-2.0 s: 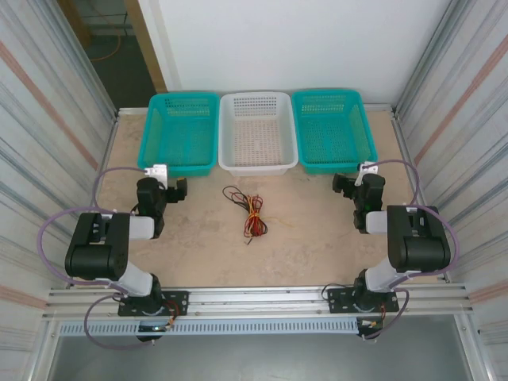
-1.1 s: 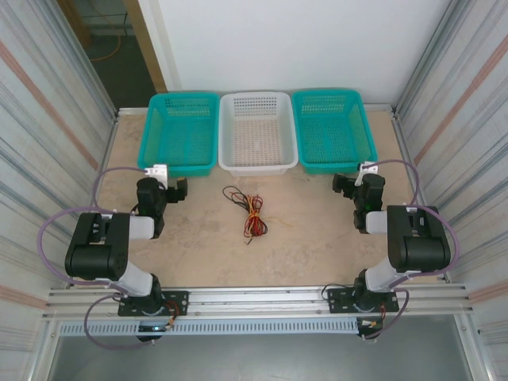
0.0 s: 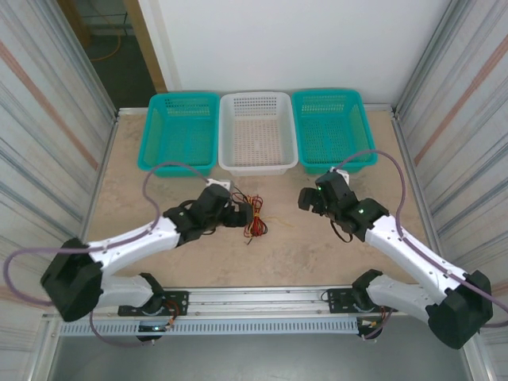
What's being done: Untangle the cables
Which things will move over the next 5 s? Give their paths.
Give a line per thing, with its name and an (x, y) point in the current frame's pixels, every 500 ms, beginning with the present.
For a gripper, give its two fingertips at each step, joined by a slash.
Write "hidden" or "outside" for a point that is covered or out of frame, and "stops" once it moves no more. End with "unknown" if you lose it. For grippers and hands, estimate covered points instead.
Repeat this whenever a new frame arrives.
yellow cable: (255, 214) (255, 214) (255, 206) (249, 175) (244, 156) (242, 154) (240, 153) (237, 151) (240, 156) (240, 163) (240, 171)
bundle of red, black and orange cables: (249, 213) (249, 213) (250, 205) (244, 173) (238, 153) (234, 151) (231, 149) (228, 146) (235, 152) (236, 161) (237, 170)
red cable: (254, 217) (254, 217) (253, 208) (247, 175) (240, 157) (238, 155) (236, 153) (233, 151) (237, 155) (238, 164) (238, 174)
robot's left gripper: (224, 209)/(249, 210) (247, 205)/(254, 205) (248, 201)/(249, 201) (237, 156)/(238, 156) (231, 149)/(231, 148) (227, 145)/(228, 144) (228, 144)/(228, 144) (228, 140)/(228, 140) (194, 135)/(215, 128) (220, 160)/(235, 162) (228, 165)/(239, 164)
robot's right gripper: (307, 196)/(334, 201) (295, 193)/(317, 194) (297, 193)/(312, 193) (262, 193)/(285, 190) (250, 176)/(271, 173) (242, 170)/(255, 167) (235, 168)/(250, 165) (239, 166)/(242, 166) (247, 169)/(249, 168) (253, 180)/(255, 179) (251, 185)/(252, 184)

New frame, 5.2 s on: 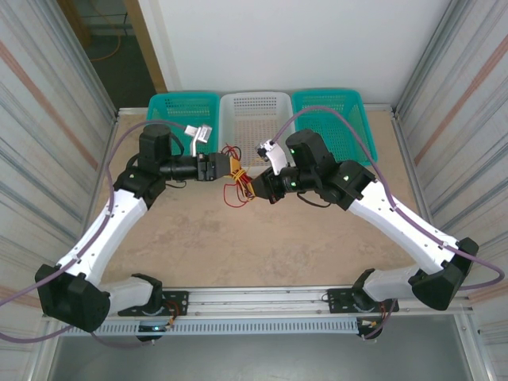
yellow cable: (240, 174) (240, 175) (239, 171) (239, 169) (239, 168) (244, 165) (255, 161) (250, 148) (228, 134) (230, 142) (248, 149)
bundle of red, black and orange cables: (237, 174) (237, 175) (236, 171) (236, 170) (237, 169) (241, 166) (251, 161) (246, 146) (225, 130) (224, 142) (238, 157)
red cable: (238, 178) (239, 179) (238, 175) (239, 172) (239, 171) (244, 168) (254, 164) (249, 150) (229, 132) (228, 144) (242, 160)
robot's left gripper: (232, 167)/(239, 166) (239, 170)/(240, 170) (234, 168)/(235, 167) (234, 164)/(235, 164) (234, 164)/(235, 163) (236, 165)/(236, 165) (249, 165)/(250, 166) (246, 140)/(246, 140) (212, 122)/(214, 122) (217, 141)/(219, 141) (244, 165)/(244, 166)
robot's right gripper: (249, 186)/(251, 184) (249, 188)/(250, 186) (265, 177)/(287, 163) (264, 159)/(276, 157) (262, 161)/(265, 160) (269, 155)/(270, 155) (291, 139)/(292, 139) (264, 156)/(264, 157) (246, 185)/(246, 185) (264, 144)/(265, 144) (295, 92)/(295, 92)

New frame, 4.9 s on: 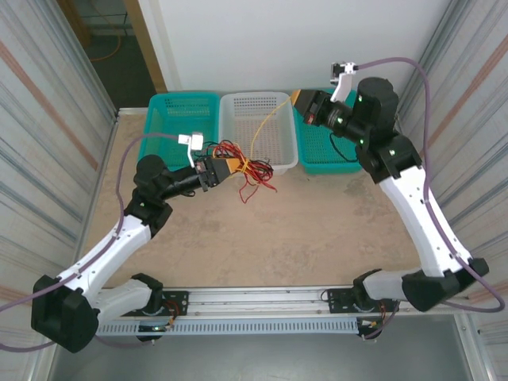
yellow cable: (251, 154) (236, 130) (206, 119) (220, 129) (242, 143) (249, 146) (253, 145) (262, 143) (271, 141) (282, 148) (292, 154)
bundle of red, black and orange cables: (240, 164) (229, 128) (205, 97) (205, 117) (217, 150) (232, 151) (218, 143) (187, 140) (155, 137) (182, 162) (209, 188)
red cable: (245, 167) (234, 132) (209, 100) (208, 118) (220, 152) (236, 155) (222, 147) (190, 142) (157, 137) (185, 164) (213, 190)
robot's left gripper: (238, 163)/(239, 164) (234, 134)/(234, 136) (197, 95)/(198, 95) (196, 111)/(197, 111) (215, 156)/(216, 156) (237, 160)/(237, 162) (216, 122)/(216, 123) (167, 119)/(169, 119) (148, 139)/(149, 137) (197, 176)/(198, 175) (220, 210)/(238, 209)
robot's right gripper: (295, 94)/(296, 94) (277, 129)/(278, 129) (235, 173)/(235, 173) (275, 146)/(275, 146) (308, 99)/(309, 99) (320, 104)/(320, 104) (279, 173)/(280, 174) (306, 177)/(306, 177) (365, 153)/(366, 154) (394, 126)/(395, 126) (385, 129)/(386, 129)

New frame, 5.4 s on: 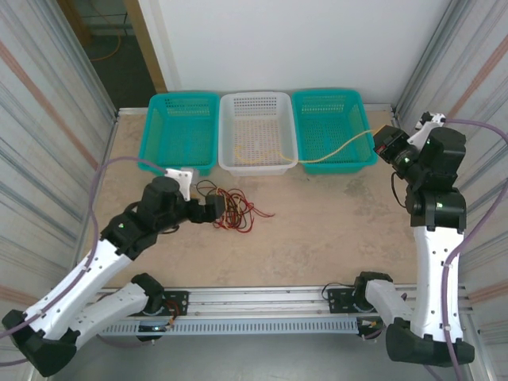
yellow cable: (301, 159) (289, 161) (282, 158) (277, 155) (269, 157) (245, 142) (223, 130) (220, 142) (213, 157) (206, 169) (206, 169)
robot's left gripper: (198, 196)/(223, 200) (222, 165)/(240, 171) (252, 173)/(264, 173) (256, 175)/(268, 170) (258, 158)/(263, 153) (217, 123)/(217, 122) (211, 123)/(211, 122) (219, 132)/(219, 131) (213, 138)/(214, 136) (201, 144)/(206, 140) (179, 147)/(188, 142)
robot's right gripper: (379, 129)/(380, 130) (341, 129)/(342, 129) (323, 121)/(324, 121) (319, 116)/(319, 116) (312, 130)/(312, 130) (307, 140)/(321, 145) (317, 160)/(330, 165) (317, 163)/(330, 167) (319, 164)/(332, 168) (319, 165)/(332, 169) (310, 168)/(324, 171)

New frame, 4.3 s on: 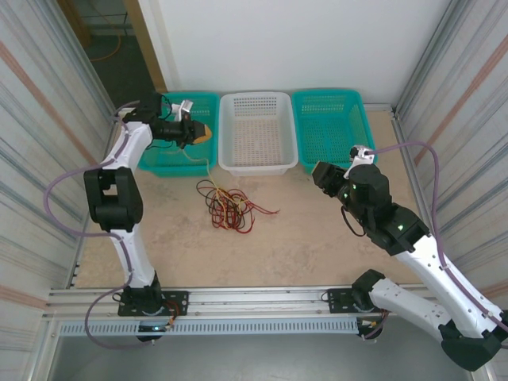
yellow cable: (206, 169) (206, 169) (206, 169) (199, 170) (203, 157) (186, 136) (177, 122) (175, 125) (175, 130) stops
robot's left gripper: (210, 135)/(211, 134) (183, 148)/(192, 142) (180, 152)/(189, 148) (186, 155)/(187, 155) (185, 126)/(186, 126) (160, 89)/(160, 89) (148, 87)/(148, 87) (162, 112)/(170, 108) (170, 111)/(194, 105) (199, 140)/(224, 145) (200, 201)/(208, 201)
robot's right gripper: (319, 165)/(332, 168) (311, 167)/(324, 171) (316, 169)/(329, 172) (317, 171)/(331, 174) (311, 170)/(325, 173) (306, 165)/(319, 168) (288, 166)/(299, 168) (284, 165)/(294, 168) (276, 167)/(289, 168) (266, 189)/(282, 189) (238, 208)/(249, 206)

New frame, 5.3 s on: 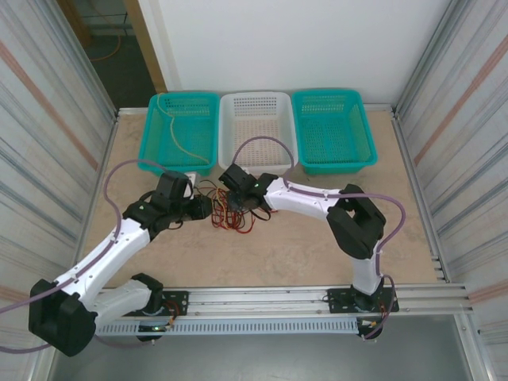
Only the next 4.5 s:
bundle of red, black and orange cables: (230, 209) (233, 209) (245, 210) (249, 203) (254, 197) (252, 202) (253, 207) (254, 211) (255, 215) (261, 219)
red cable: (236, 211) (238, 211) (247, 213) (252, 191) (256, 170) (249, 159) (248, 158) (246, 157) (250, 161) (260, 166)
robot's left gripper: (204, 206)/(211, 205) (210, 214)/(222, 212) (238, 207)/(238, 207) (248, 178)/(249, 179) (251, 157)/(251, 158) (241, 135)/(241, 135) (235, 132)/(236, 132) (241, 136)/(242, 136) (237, 141)/(247, 141) (237, 193)/(253, 192)
robot's right gripper: (234, 202)/(243, 200) (235, 202)/(246, 199) (243, 191)/(257, 189) (272, 175)/(291, 174) (259, 193)/(279, 191) (275, 211)/(279, 212) (271, 193)/(291, 191) (242, 174)/(256, 164) (247, 173)/(247, 172) (255, 158)/(256, 157)

